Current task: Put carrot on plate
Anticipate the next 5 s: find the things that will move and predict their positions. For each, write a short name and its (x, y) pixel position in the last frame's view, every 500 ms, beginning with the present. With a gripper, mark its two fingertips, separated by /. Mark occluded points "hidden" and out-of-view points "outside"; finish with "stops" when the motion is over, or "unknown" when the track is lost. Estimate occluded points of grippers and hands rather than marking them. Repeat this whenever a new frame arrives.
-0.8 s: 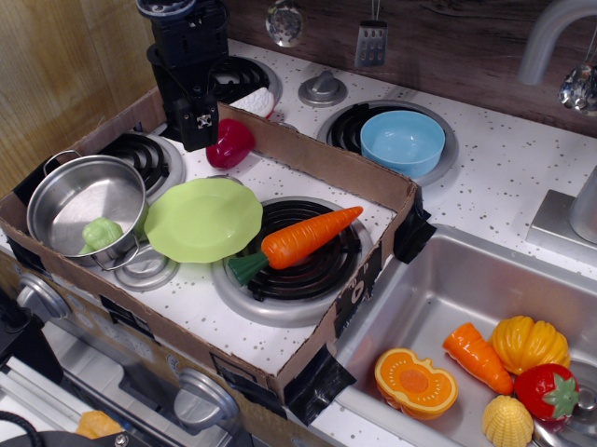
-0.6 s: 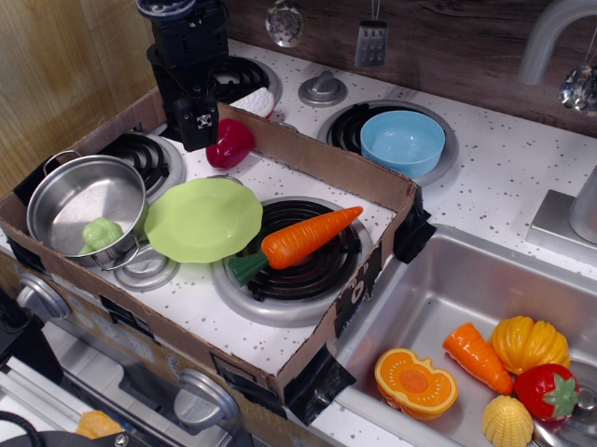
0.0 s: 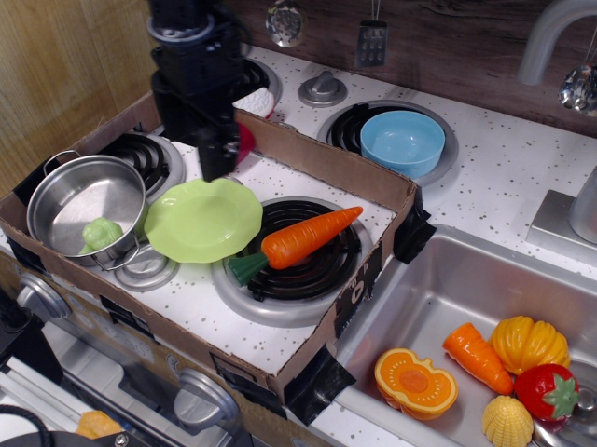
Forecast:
orange toy carrot with green stem: (296, 242) (296, 242) (296, 242) (296, 243) (299, 246) (271, 212) (215, 178) (198, 188) (207, 227) (215, 230) (215, 230)
black robot gripper: (181, 143)/(217, 177) (213, 192)/(272, 232) (243, 214)/(297, 253) (257, 233)/(305, 273) (267, 250)/(304, 286) (244, 222)/(272, 251) (188, 184)/(219, 212) (163, 180)/(200, 208) (160, 197)/(204, 228) (152, 126)/(195, 164) (146, 29)/(191, 78)

